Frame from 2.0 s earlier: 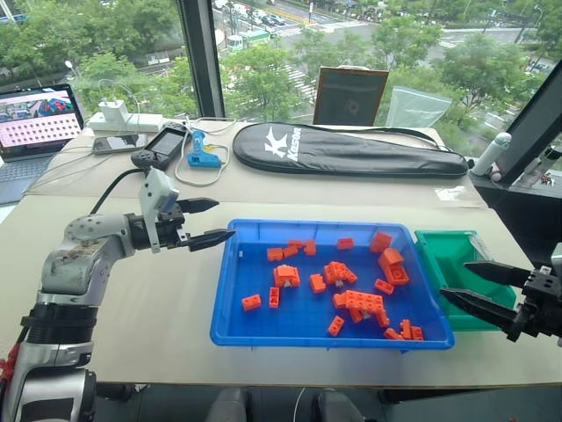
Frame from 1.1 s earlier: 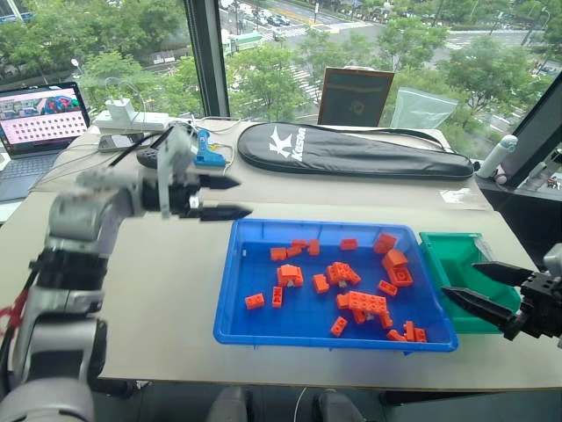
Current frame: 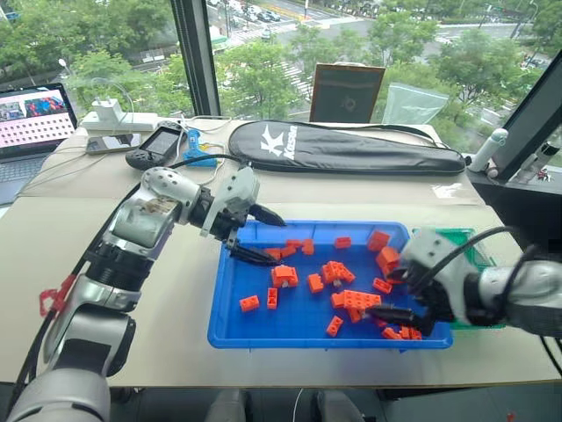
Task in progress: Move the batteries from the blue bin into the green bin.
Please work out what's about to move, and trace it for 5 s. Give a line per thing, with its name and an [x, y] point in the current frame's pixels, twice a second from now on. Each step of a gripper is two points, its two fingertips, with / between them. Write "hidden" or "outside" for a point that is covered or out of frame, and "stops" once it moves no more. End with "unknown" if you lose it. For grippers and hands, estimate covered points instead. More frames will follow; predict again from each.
grey battery: [360, 305] hidden [360, 305] [360, 305] [360, 305] [360, 305] [360, 305] [357, 302] [369, 298] [420, 278] [455, 263]
large orange brick: [363, 302] [363, 302] [362, 295] [361, 268] [352, 257] stops
left gripper: [286, 224]/[281, 263] [280, 232]/[272, 273] [280, 234]/[271, 275] [282, 232]/[274, 274] [284, 233]/[276, 275] [286, 236]/[278, 280] [283, 240]/[276, 283] [286, 236]/[281, 279] [292, 229]/[287, 272] [311, 207]/[309, 250] [323, 192]/[323, 234]
right gripper: [386, 277]/[365, 310] [362, 280]/[350, 316] [355, 282]/[347, 303] [373, 241]/[357, 258] [378, 233]/[367, 266] [366, 268]/[366, 305] [356, 288]/[363, 328] [353, 286]/[357, 316] [364, 284]/[369, 312] [416, 265]/[415, 291] [453, 251]/[447, 277]

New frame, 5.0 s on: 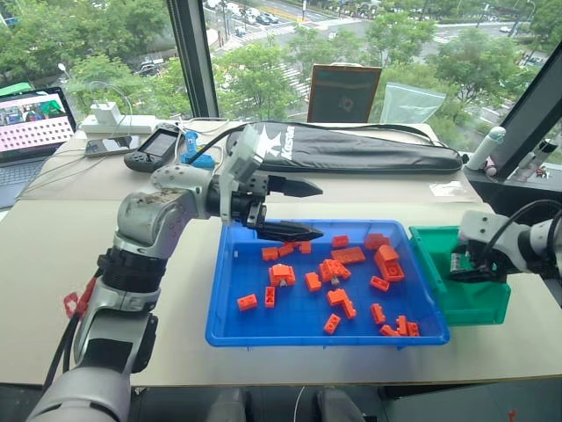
grey battery: [455, 263] [441, 273] hidden hidden [441, 273] [441, 273] hidden hidden hidden hidden hidden
grey battery: [335, 273] [335, 273] [335, 273] [335, 273] [335, 273] [335, 273] [334, 273] [322, 266] [295, 252] stops
small orange brick: [335, 269] [335, 269] [335, 269] [354, 259] [373, 249] [367, 269] hidden [368, 270] stops
left gripper: [323, 192]/[323, 234] [290, 195]/[293, 232] [274, 209]/[276, 246] [280, 215]/[281, 252] [285, 220]/[287, 258] [289, 218]/[290, 257] [284, 219]/[286, 257] [280, 220]/[281, 258] [278, 221]/[279, 258] [275, 221]/[276, 258] [265, 220]/[266, 257]
right gripper: [453, 251]/[447, 277] [415, 219]/[410, 258] [339, 240]/[336, 278] [356, 240]/[353, 268] [373, 241]/[369, 258] [352, 243]/[347, 279] [332, 255]/[327, 290] [333, 256]/[329, 281] [336, 262]/[331, 270] [328, 244]/[322, 269] [314, 241]/[307, 272]

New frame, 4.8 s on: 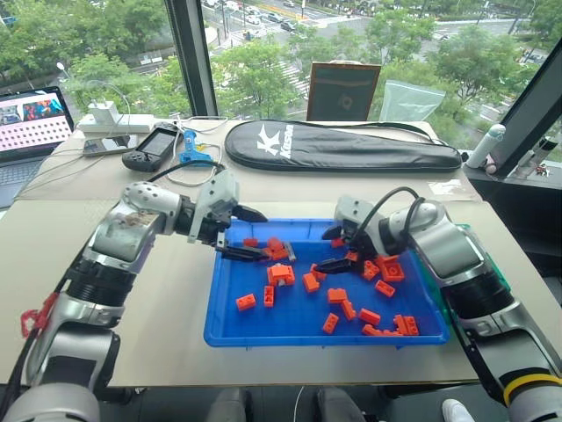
grey battery: [282, 274] [282, 274] [282, 274] [282, 274] [282, 274] [282, 274] [282, 274] [282, 274] [282, 274] [282, 274] [296, 266]
small orange brick: [282, 272] [282, 272] [282, 272] [282, 267] [324, 263] hidden hidden [335, 267] stops
small orange brick: [292, 275] [292, 275] [292, 275] [292, 275] [292, 275] [292, 275] [306, 266] [325, 254] [336, 251] hidden hidden
left gripper: [268, 220]/[270, 257] [260, 221]/[261, 258] [255, 227]/[255, 264] [254, 234]/[254, 272] [259, 234]/[259, 272] [258, 232]/[257, 270] [257, 235]/[256, 273] [257, 239]/[255, 277] [257, 239]/[255, 278] [254, 242]/[251, 280] [254, 244]/[251, 282]
right gripper: [321, 237]/[314, 268] [303, 247]/[296, 279] [285, 256]/[278, 283] [276, 258]/[270, 274] [322, 244]/[315, 266] [299, 253]/[294, 286] [305, 250]/[301, 280] [324, 243]/[319, 265] [322, 239]/[317, 267] [293, 247]/[291, 282] [292, 247]/[290, 280]

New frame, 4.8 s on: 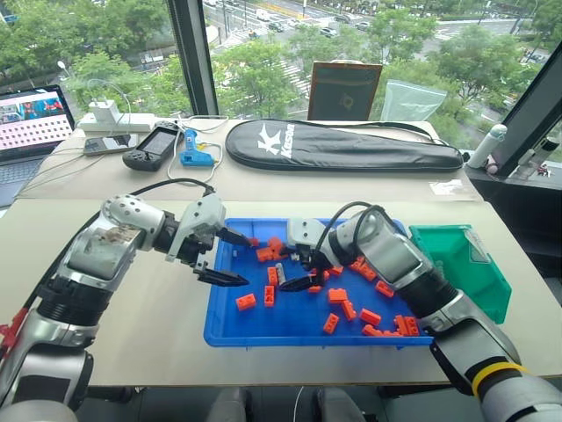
grey battery: [292, 251] [292, 251] [292, 251] [292, 251] [292, 251] [292, 251] [292, 251] [290, 252] [306, 245] [404, 223] [446, 277]
grey battery: [282, 274] [316, 255] [351, 235] [430, 232] [456, 256] [455, 273] hidden [455, 273] [457, 274] [462, 278] [458, 274]
left gripper: [252, 244]/[249, 283] [257, 243]/[254, 281] [262, 241]/[260, 279] [267, 240]/[264, 279] [261, 240]/[258, 279] [251, 228]/[250, 265] [252, 212]/[254, 248] [252, 214]/[253, 250] [256, 213]/[258, 249] [277, 200]/[281, 236] [278, 192]/[284, 226]
right gripper: [278, 253]/[278, 288] [312, 238]/[307, 267] [346, 222]/[336, 246] [427, 223]/[408, 240] [452, 228]/[424, 245] [400, 218]/[371, 241] [303, 228]/[290, 256] [284, 240]/[283, 262] [307, 241]/[308, 254] [421, 220]/[406, 227] [476, 238]/[450, 248]

